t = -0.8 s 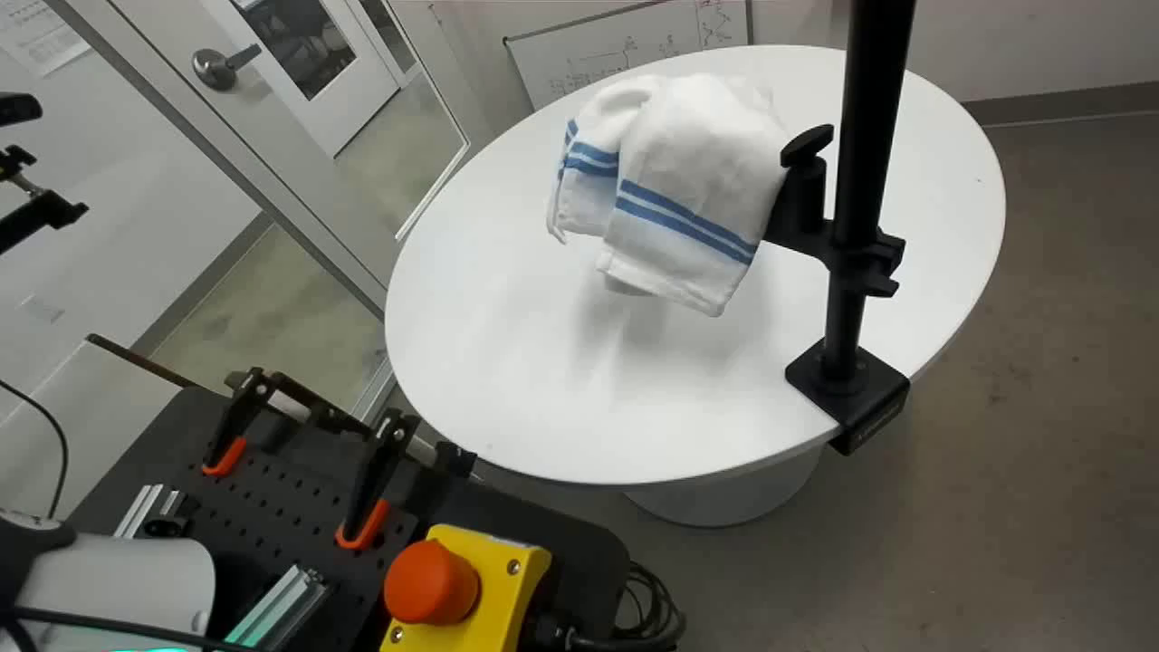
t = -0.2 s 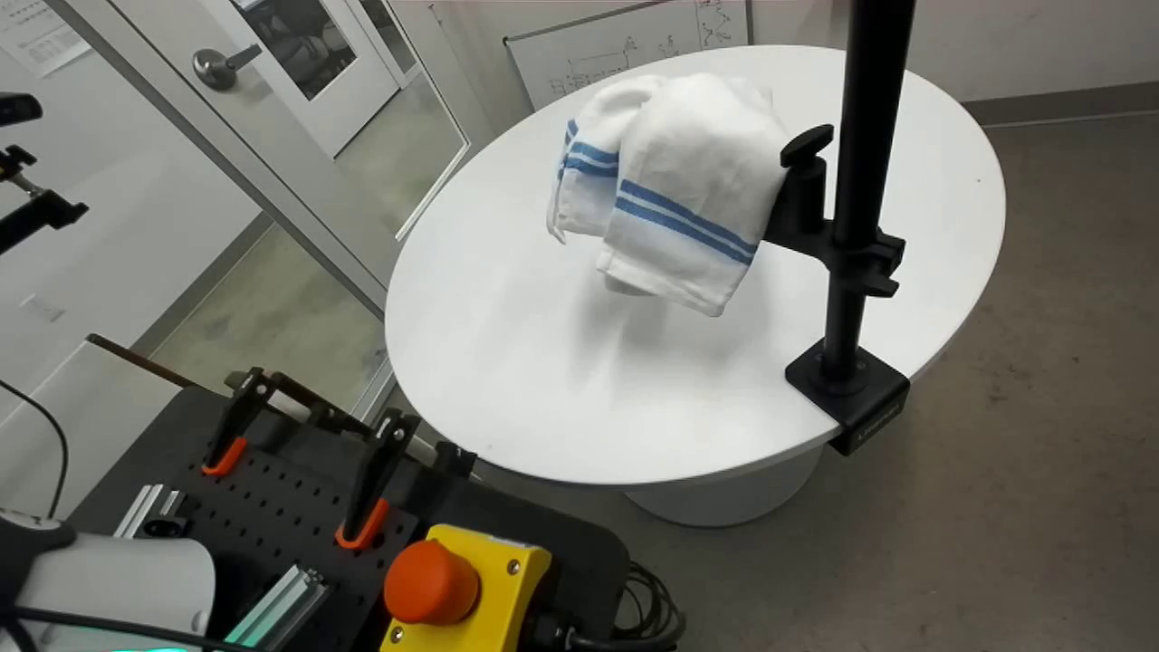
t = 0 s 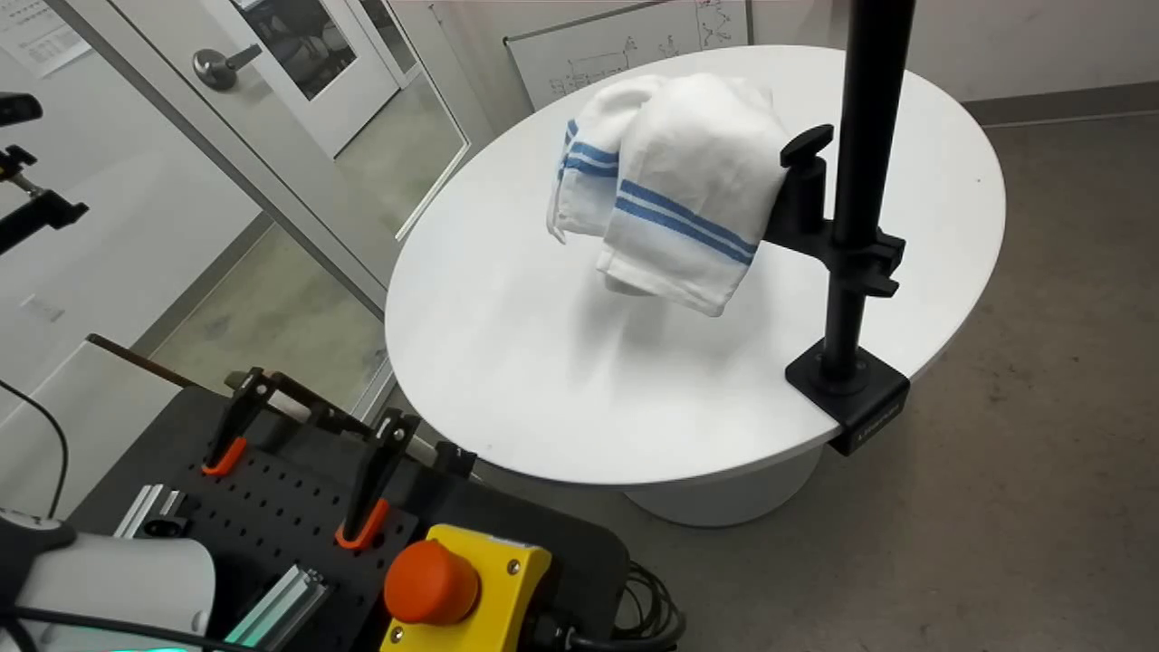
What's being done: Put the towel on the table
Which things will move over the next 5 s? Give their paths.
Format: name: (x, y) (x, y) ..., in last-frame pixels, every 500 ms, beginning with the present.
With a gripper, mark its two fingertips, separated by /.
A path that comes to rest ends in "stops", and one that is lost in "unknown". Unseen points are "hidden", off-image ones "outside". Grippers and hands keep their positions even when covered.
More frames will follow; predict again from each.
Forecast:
gripper: outside outside outside outside outside outside (654, 22)/(605, 15) (656, 65)/(609, 55) (655, 94)/(611, 83) (655, 121)/(618, 110) (645, 122)/(631, 117)

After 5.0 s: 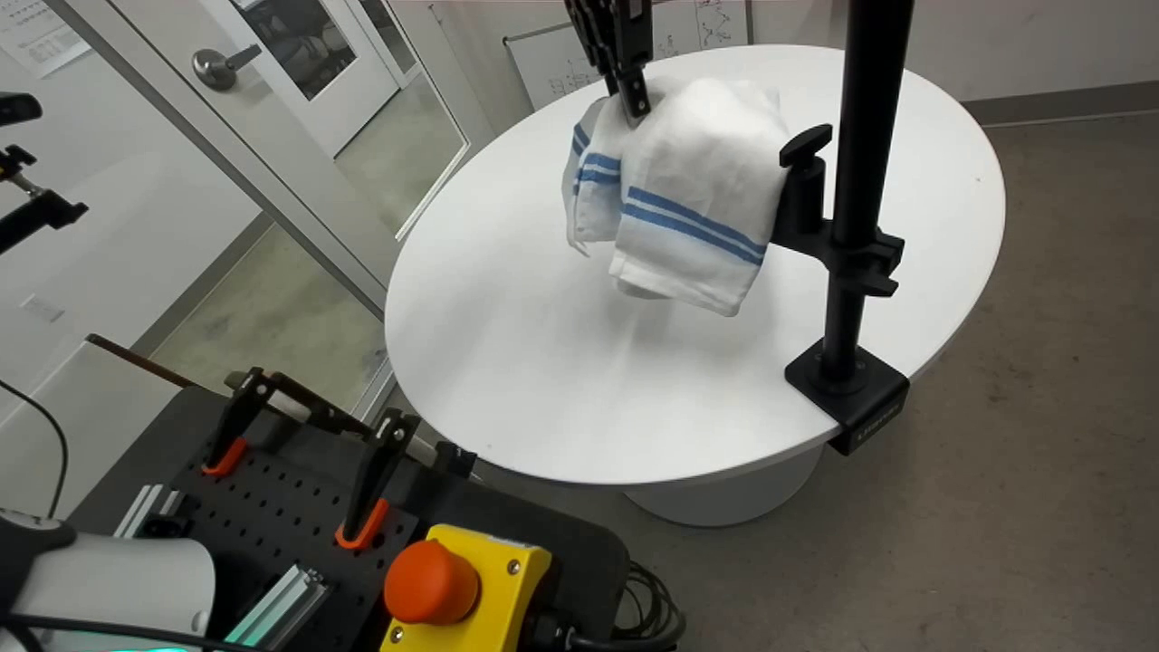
white towel with blue stripes: (679, 190) (672, 173) (657, 153) (628, 127) (535, 86) (462, 88) (433, 124) (425, 175) (443, 204) (480, 223) (526, 273)
gripper: (645, 122)/(631, 117) (639, 119)/(638, 118) (618, 14)/(617, 14) outside outside outside outside (307, 36)/(306, 36) (339, 89)/(338, 89) (403, 134)/(401, 134) (447, 153)/(429, 151)

